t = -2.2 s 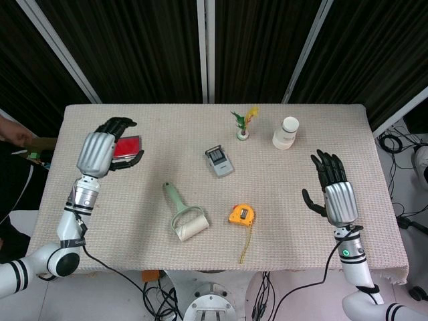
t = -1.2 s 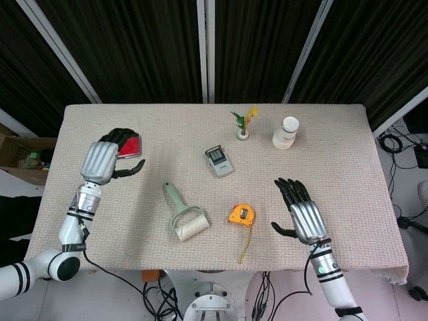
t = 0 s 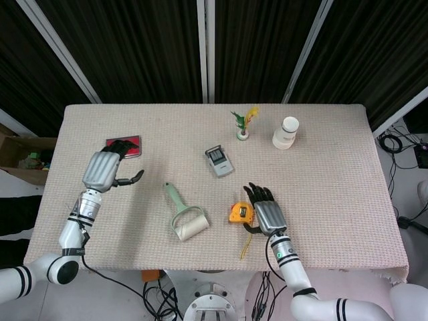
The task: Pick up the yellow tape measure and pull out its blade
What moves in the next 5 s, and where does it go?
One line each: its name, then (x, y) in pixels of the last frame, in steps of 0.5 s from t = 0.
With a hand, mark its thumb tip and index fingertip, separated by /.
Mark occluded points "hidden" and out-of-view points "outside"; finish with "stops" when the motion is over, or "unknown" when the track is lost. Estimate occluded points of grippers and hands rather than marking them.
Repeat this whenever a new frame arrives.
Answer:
yellow tape measure: (241, 213) (241, 211) (241, 211) (240, 211) (240, 211) (240, 210) (239, 209) (240, 203) (239, 188) (223, 165) (211, 159)
left robot hand: (143, 171)/(138, 146) (142, 170)/(136, 147) (141, 170)/(135, 146) (141, 171)/(136, 147) (141, 172)/(136, 149) (141, 172)/(135, 149) (141, 173)/(135, 150) (142, 174)/(137, 150) (140, 171)/(137, 147) (133, 161)/(133, 135) (153, 158)/(153, 138)
right robot hand: (244, 223)/(244, 187) (242, 222)/(240, 185) (242, 222)/(240, 189) (242, 220)/(240, 195) (241, 220)/(240, 196) (241, 220)/(240, 197) (241, 219)/(240, 196) (241, 213)/(241, 189) (239, 199)/(242, 175) (222, 177)/(228, 154) (209, 170)/(217, 148)

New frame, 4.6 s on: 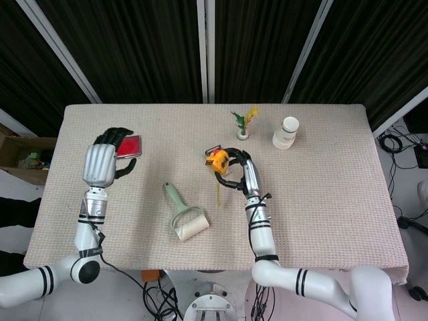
yellow tape measure: (218, 161) (209, 158) (206, 157) (204, 157) (202, 158) (202, 157) (202, 157) (202, 157) (202, 158) (202, 159) (205, 162)
left robot hand: (134, 159)/(133, 132) (158, 157)/(158, 140) (178, 160)/(178, 145) (194, 163)/(194, 149) (196, 162)/(195, 152) (195, 160)/(193, 156) (194, 158)/(193, 156) (193, 157)/(192, 154) (192, 154)/(191, 152) (184, 149)/(182, 146) (168, 142)/(166, 139)
right robot hand: (216, 173)/(223, 150) (207, 169)/(215, 148) (204, 168)/(212, 147) (201, 168)/(209, 147) (199, 168)/(207, 147) (199, 168)/(207, 147) (199, 168)/(207, 147) (199, 168)/(207, 147) (199, 169)/(207, 147) (201, 170)/(208, 149) (205, 173)/(211, 151)

